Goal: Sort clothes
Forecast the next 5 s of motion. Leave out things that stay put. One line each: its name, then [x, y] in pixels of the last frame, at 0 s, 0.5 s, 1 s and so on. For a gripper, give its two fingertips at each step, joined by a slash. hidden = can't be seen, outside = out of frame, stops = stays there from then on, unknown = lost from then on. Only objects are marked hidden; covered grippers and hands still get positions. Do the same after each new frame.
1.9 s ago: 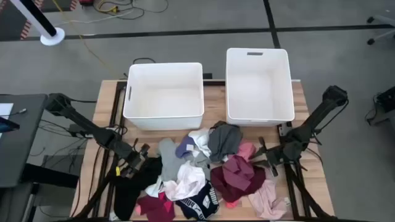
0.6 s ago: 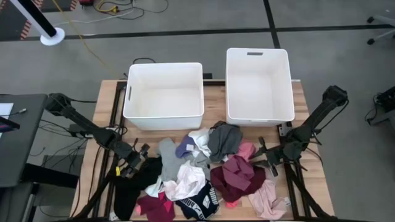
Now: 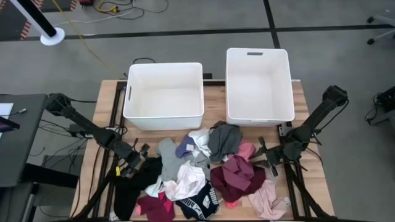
robot's right gripper: [250, 164]/[248, 159] [250, 164]/[248, 159] [250, 164]/[248, 159] [250, 164]/[248, 159] [250, 164]/[248, 159] [250, 164]/[248, 159] [249, 161]/[247, 156] [248, 159]/[246, 154] [254, 147]/[252, 142] [244, 145]/[243, 138] [227, 153]/[226, 140]

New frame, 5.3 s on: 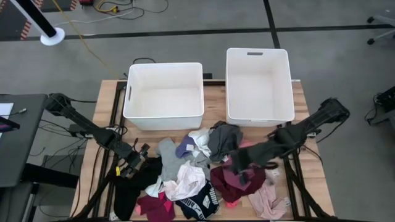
pale pink garment: [185, 183] [185, 183] [184, 183] [184, 183] [187, 173] [193, 146] [206, 138] [218, 130] [229, 133] [244, 111] [249, 105]
robot's right gripper: [216, 168]/[213, 156] [195, 181]/[191, 170] [185, 183]/[181, 173] [186, 180]/[185, 178] [183, 179]/[183, 179] [197, 133]/[197, 133] [220, 101]/[220, 101] [223, 111]/[223, 111] [235, 119]/[235, 119] [255, 94]/[255, 94] [259, 89]/[259, 89]

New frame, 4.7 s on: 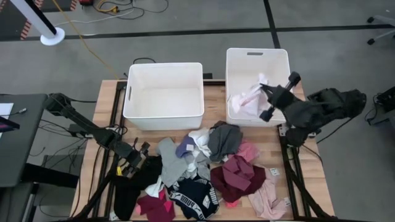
pale pink garment: [249, 101] [248, 107] [244, 109] stops
black garment: [147, 171] [148, 171] [149, 171] [150, 171] [149, 171] [151, 171] [154, 172] [161, 172] [167, 172] [172, 172] [178, 172]
light grey garment: [170, 161] [170, 161] [171, 161] [171, 161] [171, 161] [171, 161] [172, 162] [176, 164] [178, 164] stops
white sock: [154, 187] [154, 187] [154, 187] [154, 187] [154, 187] [155, 188] [155, 188] [157, 188] [161, 188] [166, 188] [171, 189]
robot's left gripper: [152, 163]/[145, 172] [153, 163]/[147, 173] [156, 165]/[150, 175] [156, 165]/[151, 175] [152, 164]/[149, 173] [154, 164]/[151, 170] [157, 167]/[157, 167] [167, 162]/[167, 162] [188, 162]/[188, 162] [195, 162]/[195, 162] [188, 157]/[186, 165]
robot's right gripper: [260, 85]/[260, 85] [256, 93]/[256, 93] [243, 98]/[243, 98] [239, 107]/[239, 107] [239, 110]/[240, 109] [241, 110]/[245, 104] [237, 110]/[241, 102] [215, 144]/[214, 132] [190, 162]/[189, 151] [179, 170]/[178, 163] [183, 162]/[183, 161]

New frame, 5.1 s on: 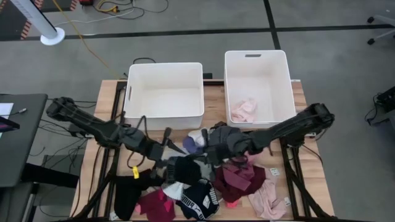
black garment: [183, 171] [198, 165] [200, 162] [199, 158] [198, 155] [186, 127] [176, 97] [175, 96] [176, 102] [178, 107] [180, 108]
white sock: [174, 188] [184, 185] stops
robot's left gripper: [185, 154]/[182, 164] [181, 149]/[177, 164] [195, 151]/[191, 167] [210, 158]/[206, 170] [204, 155]/[204, 155] [186, 112]/[186, 112] [174, 82]/[174, 82] [172, 83]/[172, 83] [176, 95]/[176, 95] [179, 103]/[179, 104] [178, 101]/[179, 108]
robot's right gripper: [186, 158]/[186, 158] [202, 144]/[202, 144] [204, 142]/[204, 142] [204, 142]/[204, 142] [204, 141]/[204, 141] [204, 132]/[204, 127] [208, 131]/[210, 120] [211, 143]/[211, 132] [218, 157]/[217, 147] stops

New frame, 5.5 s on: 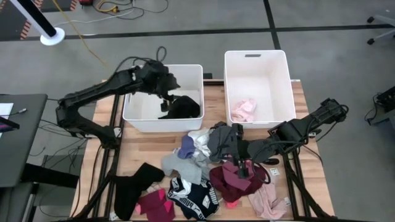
light grey garment: [182, 167] [182, 167] [182, 167] [182, 167] [182, 167] [182, 167] [183, 167] [185, 168] [189, 169] [192, 171] [195, 172]
robot's left gripper: [180, 87]/[181, 97] [162, 106]/[160, 117] [156, 140]/[153, 151] [156, 153]/[153, 163] [161, 161]/[158, 170] [168, 168]/[165, 177] [175, 161]/[174, 170] [176, 164]/[176, 164] [183, 167]/[183, 167] [189, 165]/[189, 165] [193, 168]/[193, 168]
robot's right gripper: [219, 158]/[218, 148] [222, 155]/[221, 145] [236, 150]/[234, 140] [246, 153]/[244, 143] [244, 156]/[242, 147] [240, 159]/[239, 150] [240, 159]/[238, 150] [237, 161]/[236, 152] [226, 171]/[224, 161] [213, 178]/[211, 164] [204, 172]/[203, 158]

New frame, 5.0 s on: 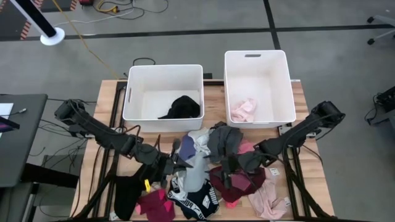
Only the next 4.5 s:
light grey garment: [195, 172] [195, 171] [195, 170] [196, 169] [196, 167] [193, 143] [188, 114] [181, 98] [180, 101] [186, 105]
white sock: [181, 184] [181, 183] [181, 182] [181, 180] [180, 179] stops
robot's left gripper: [193, 168]/[193, 168] [194, 169]/[194, 169] [196, 167]/[196, 167] [197, 160]/[196, 164] [184, 147]/[182, 156] [165, 141]/[163, 151] [157, 146]/[156, 155] [155, 149]/[154, 158] stops
robot's right gripper: [204, 172]/[203, 158] [201, 167]/[200, 153] [199, 162]/[199, 155] [200, 162]/[200, 161] [199, 163]/[199, 163] [191, 144]/[191, 144] [187, 97]/[187, 97] [180, 85]/[180, 85] [180, 88]/[180, 88] [184, 95]/[184, 92]

